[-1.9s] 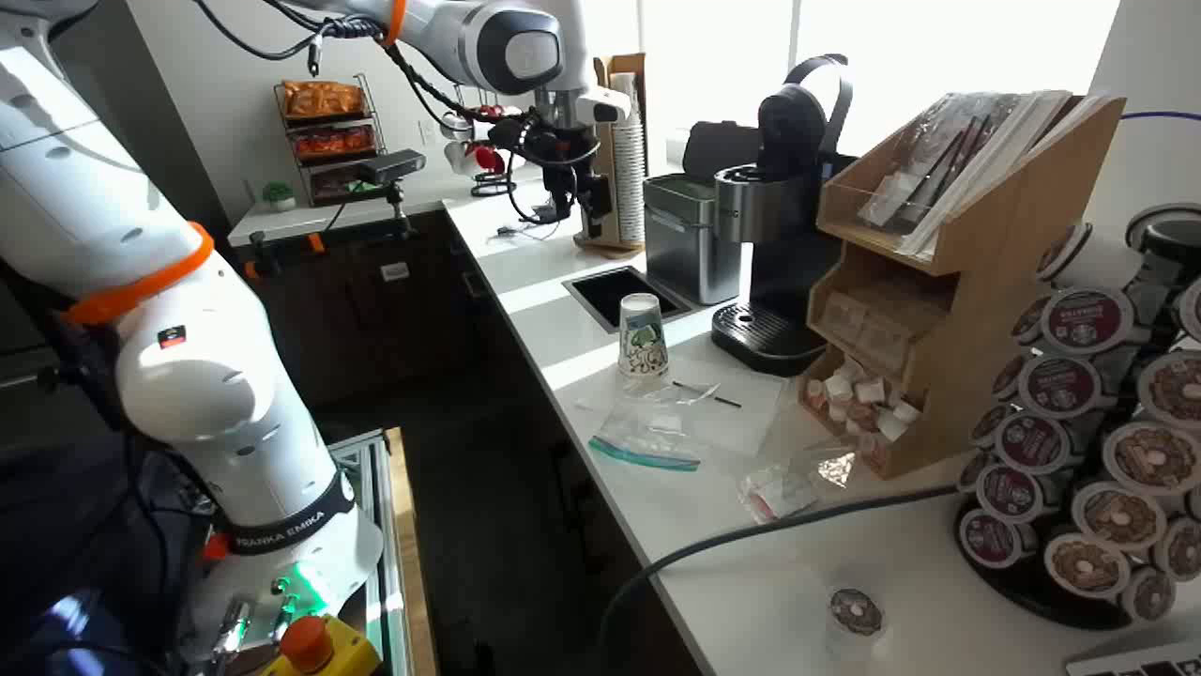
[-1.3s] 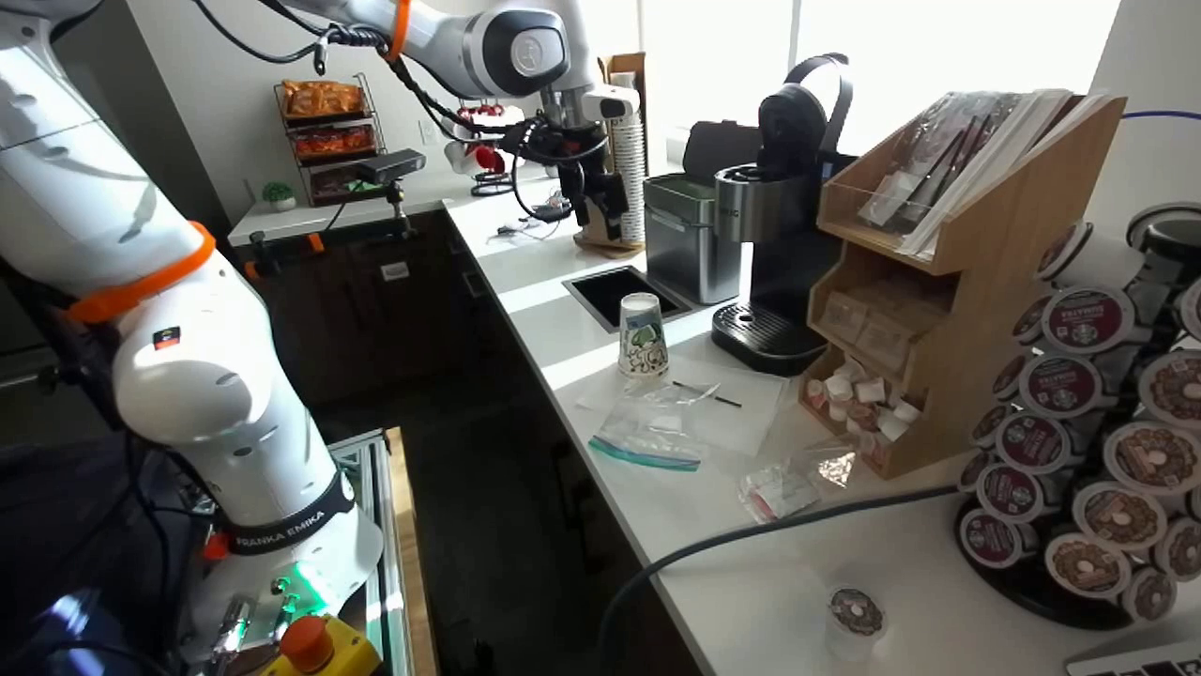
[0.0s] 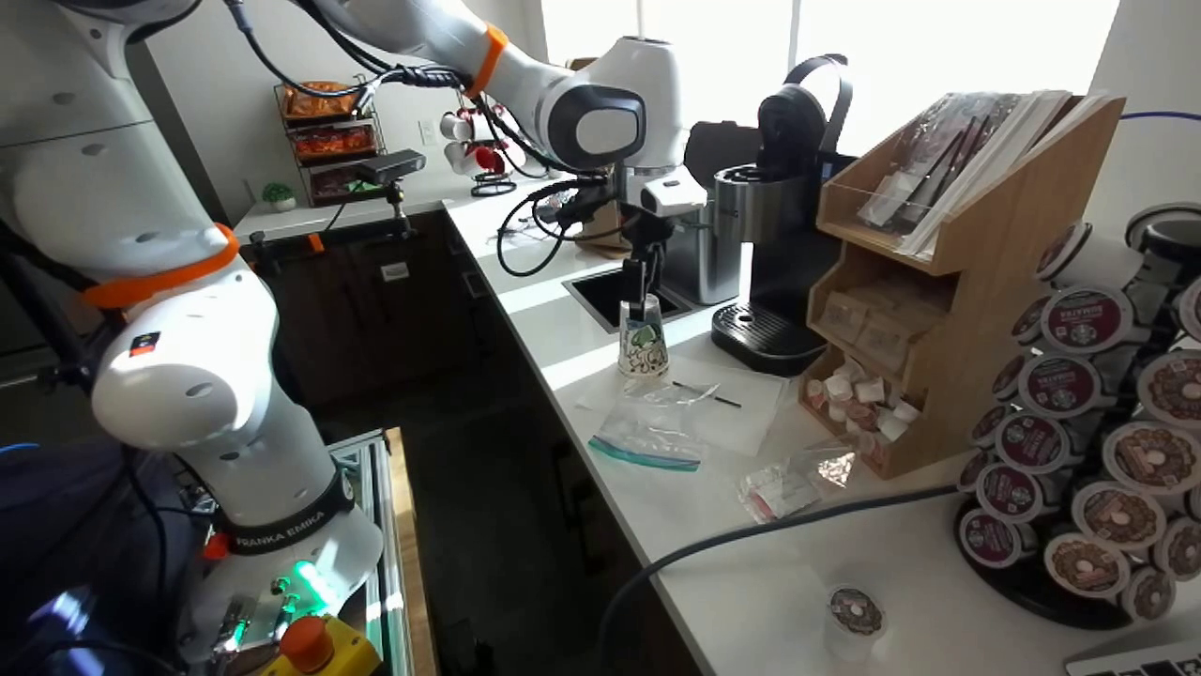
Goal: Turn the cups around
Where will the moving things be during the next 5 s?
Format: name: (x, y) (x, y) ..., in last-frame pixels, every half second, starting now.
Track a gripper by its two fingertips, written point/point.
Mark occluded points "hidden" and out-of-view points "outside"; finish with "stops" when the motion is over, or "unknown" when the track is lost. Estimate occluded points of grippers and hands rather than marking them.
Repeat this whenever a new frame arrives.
gripper: (639, 321)/(654, 292) (637, 320)/(654, 291) (640, 326)/(666, 297) (634, 334)/(667, 306) (639, 340)/(674, 313) (638, 341)/(675, 316) (636, 339)/(673, 315) (641, 337)/(665, 321) (645, 334)/(666, 320) (650, 325)/(670, 310) (656, 327)/(673, 312)

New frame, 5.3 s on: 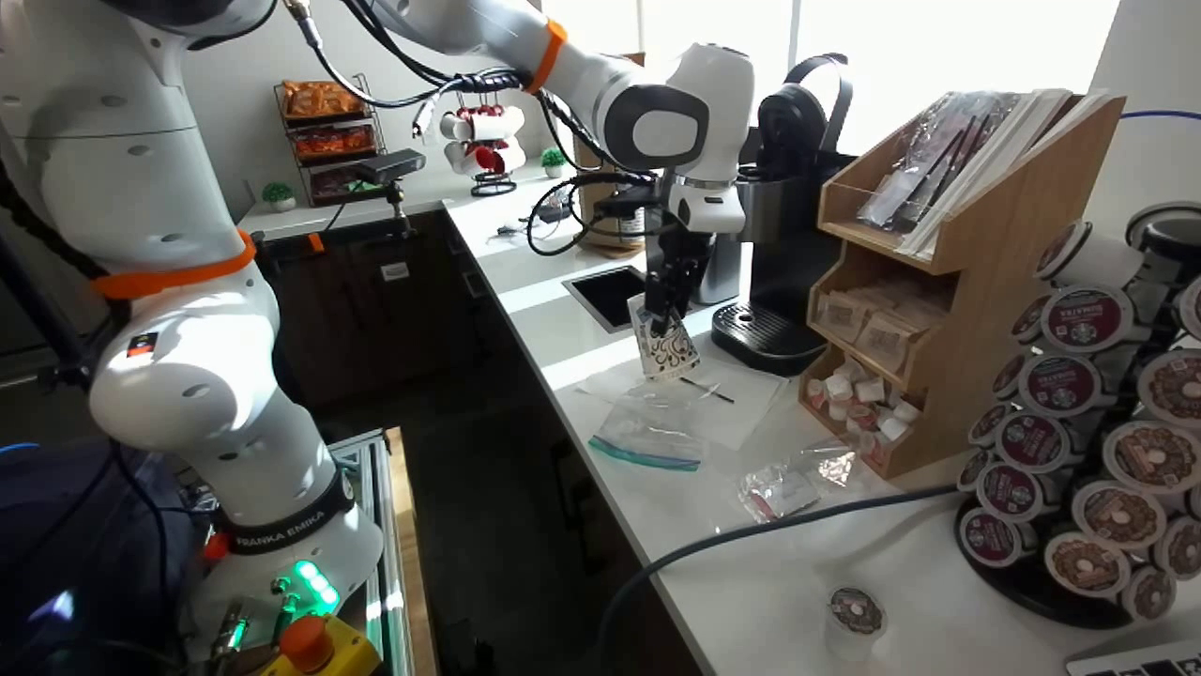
patterned paper cup: (662, 338) (664, 348) (665, 357) (666, 366) (659, 363) (642, 363) stops
clear zip bag with blue seal: (649, 426) (651, 431) (652, 437) (653, 442) stops
gripper: (660, 334)/(677, 320) (666, 350)/(683, 337) (667, 354)/(683, 343) (664, 357)/(679, 347) (662, 356)/(680, 344) (661, 352)/(686, 335) (669, 342)/(696, 321) (660, 320)/(682, 289) (645, 321)/(661, 285) (642, 324)/(655, 286) (643, 331)/(649, 292)

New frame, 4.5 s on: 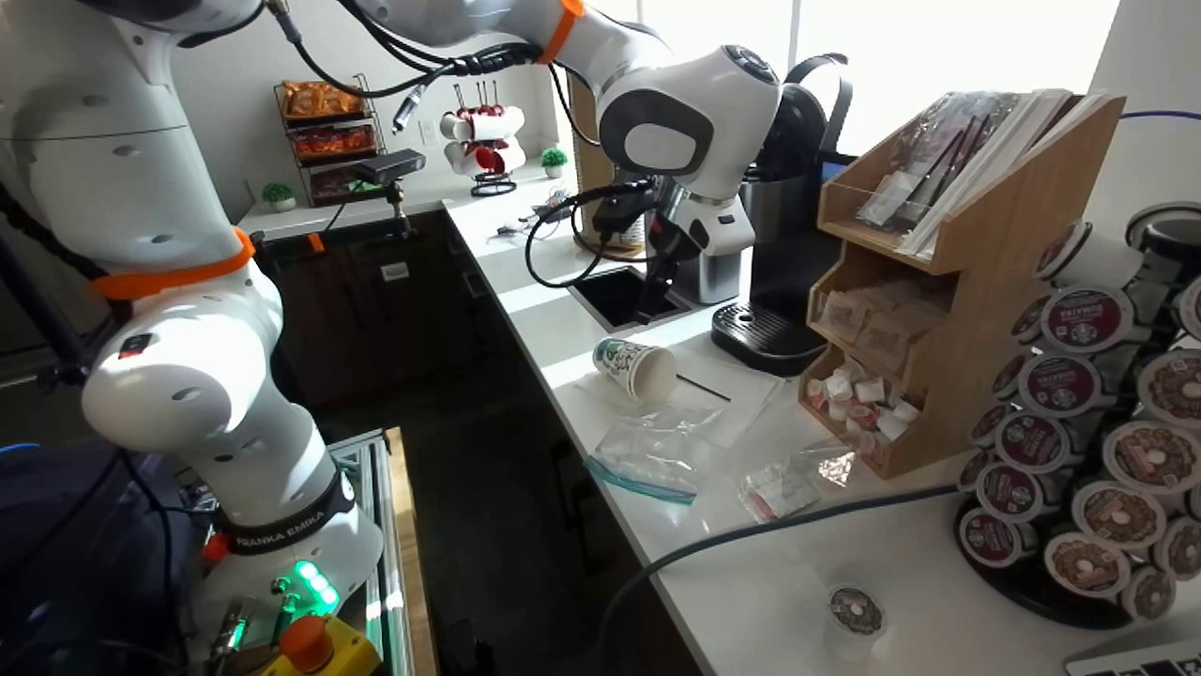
gripper: (642, 324)/(655, 286) (644, 332)/(648, 293) (651, 347)/(640, 306) (655, 359)/(639, 315) (657, 363)/(638, 318) (650, 359)/(638, 331) (646, 343)/(645, 342) (648, 343)/(647, 339) (660, 353)/(647, 322) (650, 362)/(637, 330) (641, 346)/(639, 340)

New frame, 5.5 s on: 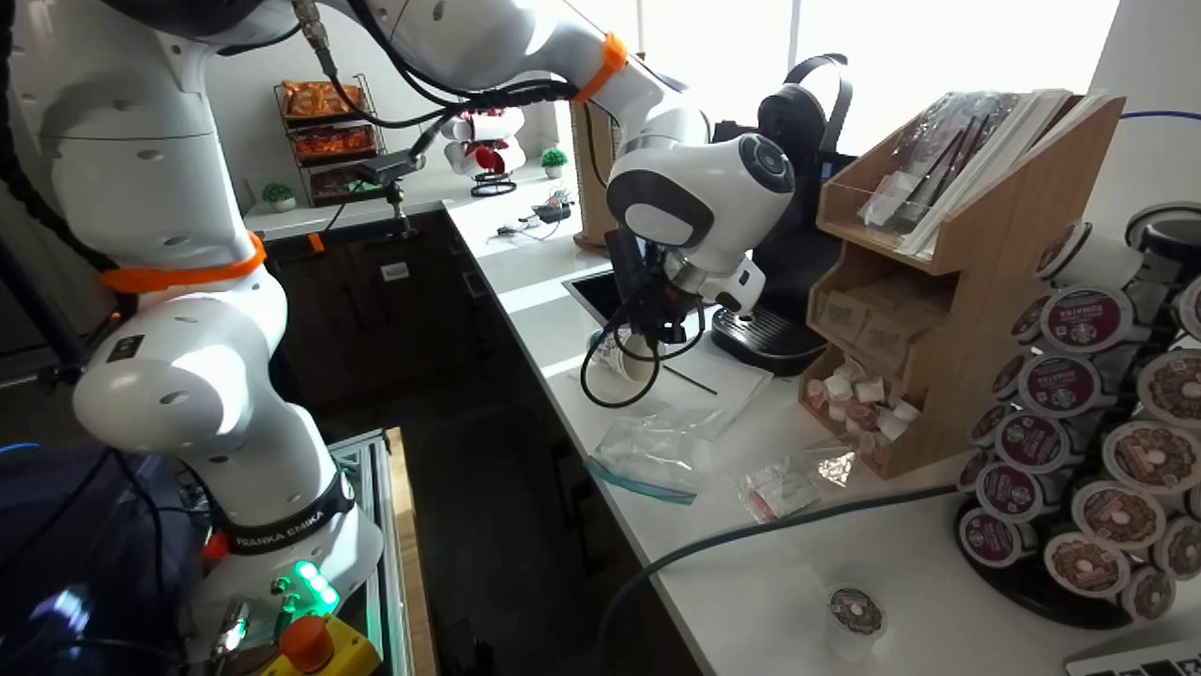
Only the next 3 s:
patterned paper cup: (627, 351) (639, 347) (649, 345) (657, 350) (668, 357) (661, 359) (654, 360)
black stir stick: (689, 379) (703, 386) (713, 391) stops
white paper napkin: (702, 389) (715, 395) (724, 400) stops
gripper: (644, 335)/(643, 333) (651, 314)/(649, 311) (653, 310)/(651, 308) (660, 308)/(658, 307) (671, 312)/(659, 305) (677, 310)/(650, 293) (682, 285)/(648, 266)

